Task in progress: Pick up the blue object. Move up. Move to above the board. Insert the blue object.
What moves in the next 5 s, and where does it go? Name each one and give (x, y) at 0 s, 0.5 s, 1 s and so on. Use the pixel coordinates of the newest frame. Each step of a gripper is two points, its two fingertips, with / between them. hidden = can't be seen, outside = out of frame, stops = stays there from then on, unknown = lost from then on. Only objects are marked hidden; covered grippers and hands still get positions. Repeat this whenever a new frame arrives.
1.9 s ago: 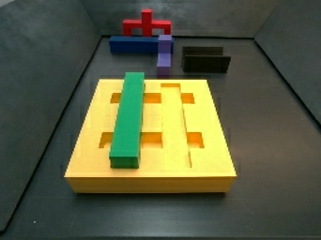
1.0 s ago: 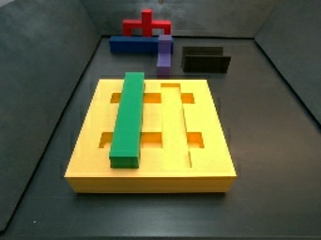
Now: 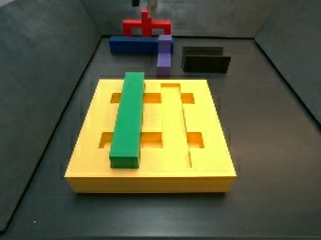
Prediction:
blue rectangular bar: (141, 45) (141, 45) (141, 45) (141, 45) (141, 45) (141, 45) (141, 46) (141, 46) (142, 45) (144, 38) (143, 6)
robot gripper: (152, 17)/(135, 7) (147, 35)/(140, 22) (138, 39)/(136, 26) (134, 43)/(135, 30) (130, 47)/(131, 34) (129, 51)/(131, 40) (130, 49)/(131, 43) (129, 48)/(130, 42) (130, 48)/(131, 42) (132, 41)/(133, 35) (129, 10)/(130, 4)

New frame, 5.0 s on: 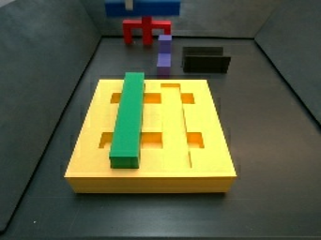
blue rectangular bar: (143, 6) hidden hidden hidden hidden hidden hidden (149, 1) (164, 38) (182, 84) (179, 109)
robot gripper: (129, 10)/(130, 4) outside outside outside outside outside outside outside (184, 49)/(142, 47) (200, 93)/(165, 92) (194, 116)/(163, 116)

